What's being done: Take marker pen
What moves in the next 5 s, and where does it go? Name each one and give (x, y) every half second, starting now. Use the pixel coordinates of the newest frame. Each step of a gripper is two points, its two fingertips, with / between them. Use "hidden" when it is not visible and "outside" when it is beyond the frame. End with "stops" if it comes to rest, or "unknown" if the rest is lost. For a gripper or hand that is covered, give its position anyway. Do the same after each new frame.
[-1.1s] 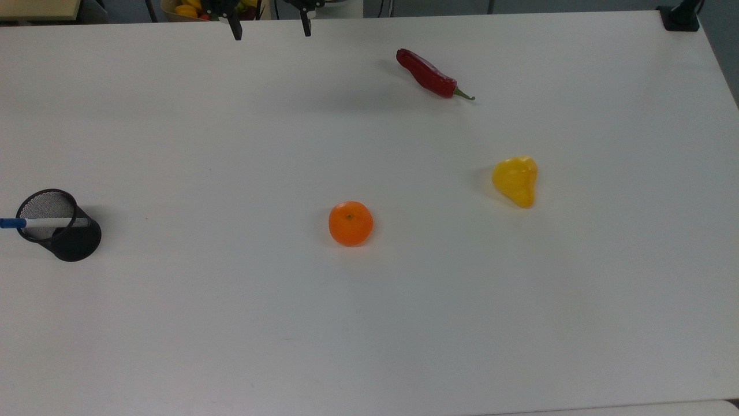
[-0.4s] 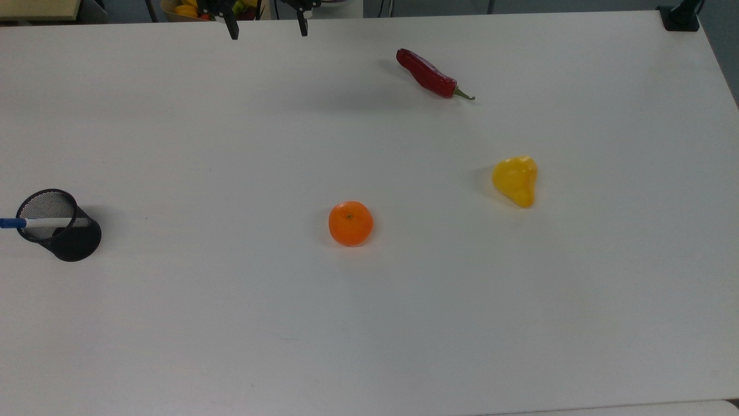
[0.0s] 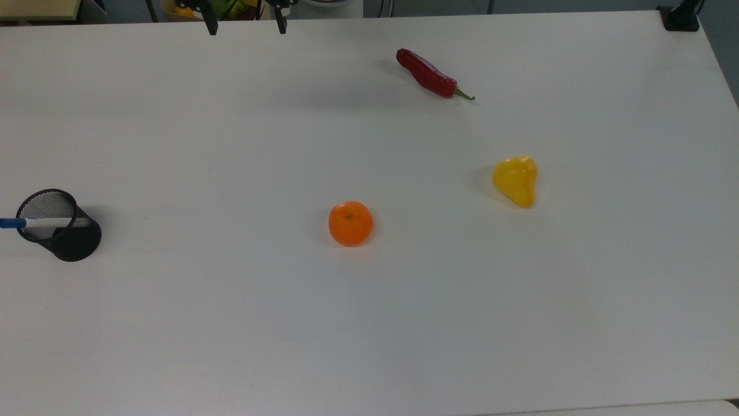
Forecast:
blue-capped white marker: (43, 223) (43, 223) (43, 223) (43, 223) (43, 223) (43, 223) (43, 223) (43, 223) (41, 221) (37, 217) (19, 213)
black mesh pen holder: (59, 225) (59, 225) (59, 225) (59, 225) (59, 225) (59, 225) (59, 225) (59, 225) (56, 221) (51, 215) (50, 213)
gripper: (217, 34)/(280, 33) (174, 34)/(241, 40) (89, 36)/(155, 53) (40, 80)/(94, 107) outside/(29, 149) outside/(31, 189) outside/(22, 211) outside/(16, 222) outside/(15, 228) (1, 223)/(9, 230) outside/(2, 229)

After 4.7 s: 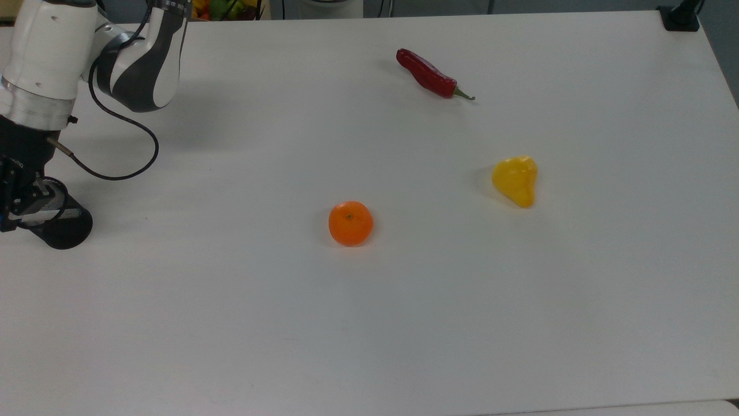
blue-capped white marker: (36, 216) (11, 212) hidden hidden (93, 103) (225, 107) (322, 125) (383, 130) (396, 155) (400, 174) (409, 177)
gripper: (0, 223)/(8, 229) outside outside outside (29, 101)/(39, 106) (213, 132)/(225, 135) (322, 142)/(334, 143) (380, 157)/(391, 156) (394, 188)/(405, 187) (390, 201)/(408, 201) (369, 198)/(420, 196)

